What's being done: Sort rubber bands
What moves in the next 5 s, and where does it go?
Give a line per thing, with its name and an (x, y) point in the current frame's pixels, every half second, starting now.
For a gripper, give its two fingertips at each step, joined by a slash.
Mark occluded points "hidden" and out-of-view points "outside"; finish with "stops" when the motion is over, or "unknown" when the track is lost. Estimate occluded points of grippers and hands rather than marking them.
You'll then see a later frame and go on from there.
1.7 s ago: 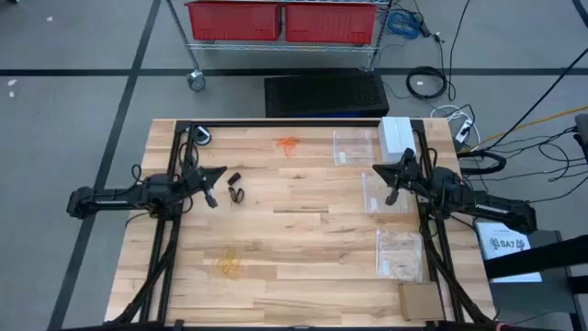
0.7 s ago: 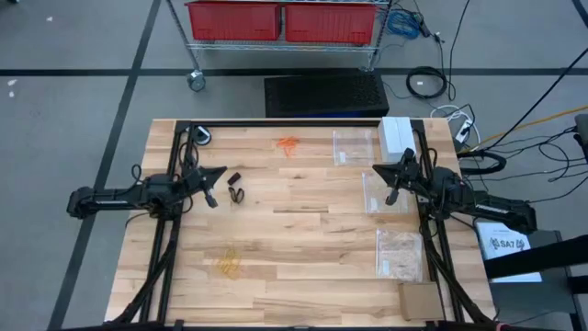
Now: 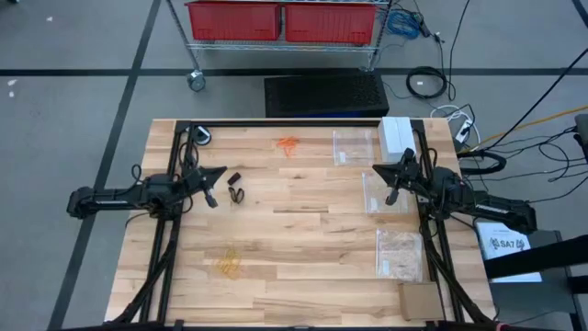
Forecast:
clear plastic zip bag: (353, 147) (353, 147) (353, 147) (353, 147) (353, 147) (353, 147) (353, 147) (353, 147) (353, 147) (352, 149) (349, 161)
robot's left gripper: (228, 169)/(228, 170) (228, 169)/(228, 170) (223, 161)/(223, 161) (220, 158)/(220, 158) (225, 165)/(225, 165) (255, 171)/(255, 172) (291, 164)/(291, 164) (323, 165)/(323, 165) (340, 164)/(340, 165) (336, 160)/(337, 160) (328, 186)/(328, 186)

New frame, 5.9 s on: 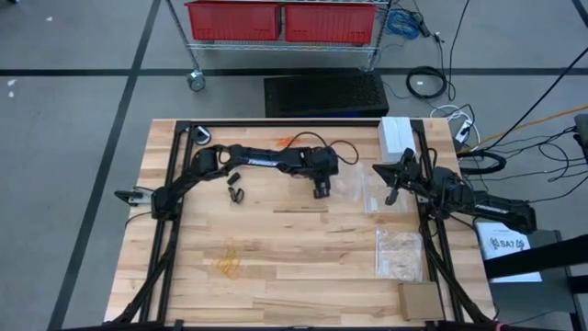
clear plastic zip bag: (343, 181) (331, 195) (307, 193) (299, 201) (305, 211) (304, 210) (304, 206) (302, 206) (300, 206) (300, 206) (300, 199)
robot's left gripper: (324, 179)/(324, 179) (313, 192)/(313, 192) (289, 195)/(289, 195) (282, 209)/(283, 209) (303, 201)/(303, 201) (298, 196)/(298, 196) (290, 193)/(290, 193) (284, 195)/(284, 196) (276, 204)/(275, 207) (275, 205)/(272, 211) (277, 207)/(277, 208)

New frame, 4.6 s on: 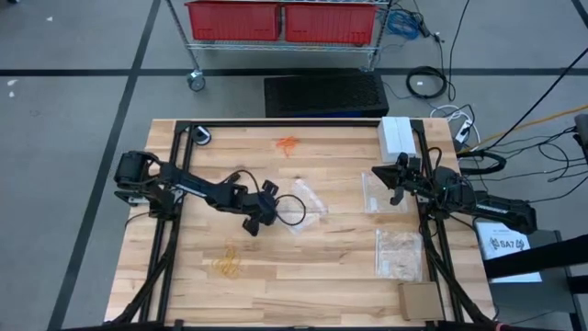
clear plastic zip bag: (300, 206) (300, 197) (298, 195) (296, 194) (295, 198) (295, 198) (299, 199) (305, 200) stops
robot's left gripper: (275, 205)/(272, 211) (278, 206)/(278, 206) (285, 196)/(285, 196) (283, 183)/(283, 183) (279, 193)/(279, 194) (277, 214)/(274, 223) (276, 217)/(276, 221) (278, 213)/(278, 213) (288, 198)/(288, 198) (292, 194)/(292, 194) (292, 194)/(292, 194)
robot's right gripper: (371, 168)/(371, 168) (372, 168)/(372, 168) (373, 171)/(373, 171) (367, 181)/(367, 181) (350, 180)/(350, 180) (342, 183)/(342, 181) (342, 184)/(342, 180) (342, 185)/(342, 182) (325, 202)/(325, 198) (302, 205)/(303, 199) (296, 198)/(297, 193)

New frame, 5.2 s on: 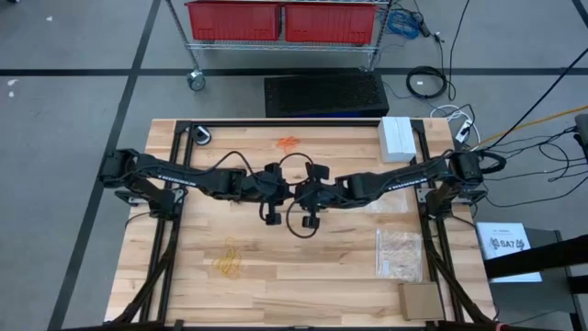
robot's left gripper: (293, 194)/(293, 194) (293, 194)/(293, 194) (298, 196)/(297, 202) (305, 200)/(304, 208) (305, 202)/(305, 203) (306, 200)/(306, 200) (305, 198)/(305, 198) (298, 196)/(298, 196) (294, 198)/(294, 198) (290, 201)/(290, 201) (290, 201)/(290, 201)
robot's right gripper: (297, 197)/(297, 193) (304, 194)/(304, 193) (305, 201)/(305, 201) (309, 203)/(309, 202) (309, 203)/(309, 202) (315, 203)/(315, 202) (328, 203)/(328, 202) (336, 204)/(336, 203) (324, 208)/(326, 198) (306, 203)/(306, 203) (300, 204)/(300, 204)

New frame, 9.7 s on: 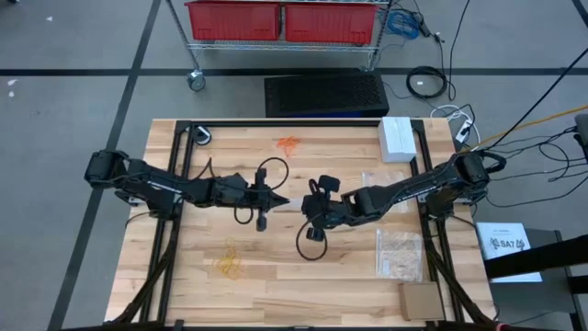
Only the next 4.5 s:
robot's left gripper: (289, 200)/(289, 200) (289, 200)/(289, 200) (289, 201)/(289, 201) (290, 205)/(289, 212) (289, 205)/(288, 210) (289, 205)/(288, 210) (289, 206)/(289, 207) stops

